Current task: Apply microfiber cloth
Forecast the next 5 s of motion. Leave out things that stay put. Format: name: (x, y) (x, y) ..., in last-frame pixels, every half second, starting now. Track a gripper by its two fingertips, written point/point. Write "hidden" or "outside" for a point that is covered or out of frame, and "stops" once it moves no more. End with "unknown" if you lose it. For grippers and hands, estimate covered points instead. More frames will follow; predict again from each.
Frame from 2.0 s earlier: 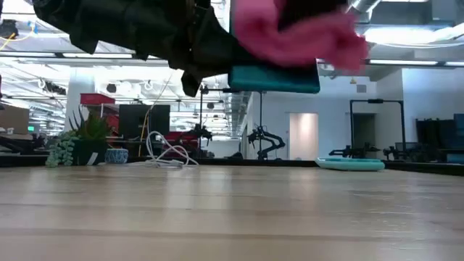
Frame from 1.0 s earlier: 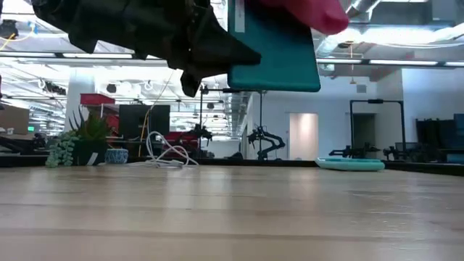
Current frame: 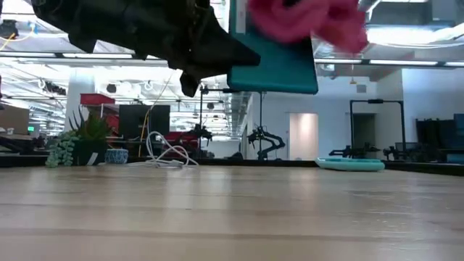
teal tablet: (271, 33) (272, 28) (275, 16) (276, 7) (273, 7) (271, 8) (270, 9) (269, 11) (264, 16) (243, 26) (221, 35)
pink microfiber cloth: (307, 13) (344, 43) (349, 16) (360, 3) (323, 11) (297, 7) (281, 1) hidden hidden (332, 56) (366, 157)
left gripper: (260, 60)/(255, 65) (261, 54)/(257, 58) (261, 29)/(257, 35) (256, 8)/(252, 15) (253, 7)/(249, 14) (253, 11)/(249, 17) (254, 13)/(250, 20) (253, 16)/(249, 23) (249, 29)/(244, 35) (224, 44)/(220, 49) (198, 55)/(194, 59)
right gripper: (284, 6)/(289, 9) (314, 41)/(317, 39) outside outside outside outside outside outside outside (313, 57)/(313, 48) (351, 138)/(347, 133)

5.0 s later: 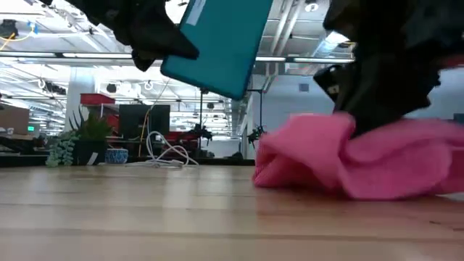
teal tablet: (221, 35) (193, 37) (144, 25) (144, 25) (151, 22) (201, 47) (244, 69) (240, 67) (210, 88) (197, 56) (184, 24)
pink microfiber cloth: (366, 157) (369, 180) (370, 185) stops
left gripper: (198, 55)/(194, 59) (153, 50)/(153, 54) (102, 22)/(107, 28) (102, 21)/(107, 28) (93, 33)/(133, 38) (152, 31)/(165, 33) (207, 37)/(202, 30) (220, 57)/(215, 53) (197, 83)/(193, 80) (186, 49)/(182, 49) (175, 14)/(172, 18)
right gripper: (351, 138)/(347, 133) (341, 38)/(337, 34) outside (231, 17)/(236, 1) outside outside (281, 54)/(284, 49) (274, 52)/(278, 47) (285, 57)/(296, 52) (260, 32)/(267, 30) (234, 8)/(238, 7)

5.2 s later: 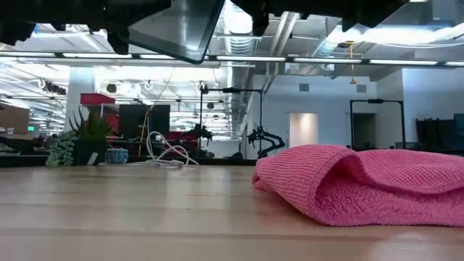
teal tablet: (180, 15) (182, 49) (170, 117) (180, 125) (188, 118) (189, 116) (191, 117) (198, 126) stops
pink microfiber cloth: (370, 185) (370, 185) (370, 185) (370, 185) (370, 185) (370, 185) (369, 186) (347, 189) (224, 146) (206, 140) (214, 149)
left gripper: (172, 4)/(168, 9) (162, 46)/(159, 48) (137, 82)/(132, 78) (138, 91)/(134, 81) (165, 94)/(159, 68) (180, 85)/(177, 80) (183, 88)/(180, 84) (189, 102)/(186, 98) stops
right gripper: (226, 0)/(229, 0) (211, 31)/(214, 36) (199, 97)/(203, 101) (206, 97)/(210, 98) (211, 87)/(215, 87) (219, 89)/(223, 88) (287, 126)/(288, 114) (332, 166)/(316, 161) (208, 119)/(211, 113) (189, 122)/(193, 115) (196, 136)/(199, 130)

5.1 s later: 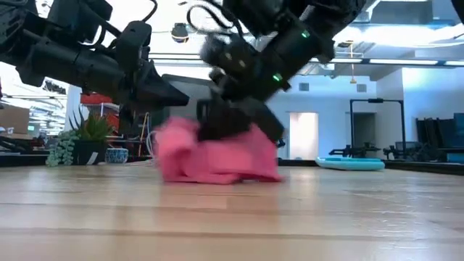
teal tablet: (199, 127) (200, 127) (195, 129) (192, 138) (193, 150) (196, 149) (199, 149) (192, 160) (183, 172) (185, 173) (190, 173)
pink microfiber cloth: (216, 151) (252, 149) (283, 144) (332, 153) (332, 154) (323, 146) (314, 138) (297, 127) (280, 115) (232, 130) (192, 145)
left gripper: (189, 101)/(186, 97) (188, 100)/(184, 96) (186, 102)/(182, 99) (182, 114)/(177, 114) (178, 128)/(171, 134) (182, 120)/(172, 129) (185, 111)/(173, 124) (174, 124)/(164, 134) (162, 138)/(154, 145) (155, 155)/(147, 158) (150, 171)/(143, 170)
right gripper: (198, 139)/(201, 133) (235, 139)/(231, 133) (265, 134)/(262, 129) (307, 142)/(303, 138) (308, 142)/(303, 136) (301, 130)/(297, 124) (295, 118)/(292, 112) (281, 102)/(279, 97) (266, 86)/(265, 81) (218, 110)/(218, 106) (178, 134)/(179, 130)

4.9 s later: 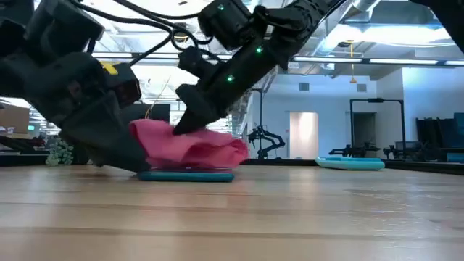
teal tablet: (187, 173) (211, 173) (211, 173) (216, 173) (217, 173) (218, 173) (214, 173) (212, 173) (199, 173) (191, 174) (161, 173)
pink microfiber cloth: (189, 145) (208, 146) (202, 157) (199, 157) (202, 159) (204, 159) (190, 160) (196, 161) (249, 136) (317, 153) (268, 153)
left gripper: (149, 170)/(141, 169) (161, 175)/(155, 174) (191, 162)/(186, 161) (200, 162)/(194, 161) (201, 162)/(195, 161) (201, 162)/(195, 161) (198, 162)/(192, 161) (195, 163)/(189, 162) (161, 140)/(154, 142) (137, 157)/(131, 157) (126, 160)/(120, 160)
right gripper: (175, 134)/(176, 130) (197, 133)/(196, 129) (188, 152)/(186, 147) (192, 151)/(190, 146) (196, 152)/(194, 147) (198, 148)/(196, 144) (191, 156)/(188, 152) (193, 157)/(190, 153) (230, 120)/(228, 117) (284, 155)/(280, 152) (238, 160)/(233, 157)

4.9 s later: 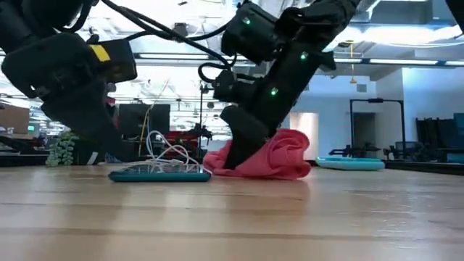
pink microfiber cloth: (261, 157) (294, 137) (354, 160) (373, 165) (381, 166) stops
left gripper: (133, 159)/(128, 159) (96, 161)/(89, 161) (137, 160)/(130, 160) (144, 149)/(136, 151) (142, 136)/(134, 141) (136, 96)/(135, 107) (130, 73)/(134, 86) stops
right gripper: (230, 170)/(225, 167) (272, 123)/(268, 120) (325, 160)/(320, 156) (348, 155)/(341, 154) (364, 140)/(354, 141) (367, 109)/(367, 105) (365, 82)/(375, 68) (365, 73)/(377, 57) stops

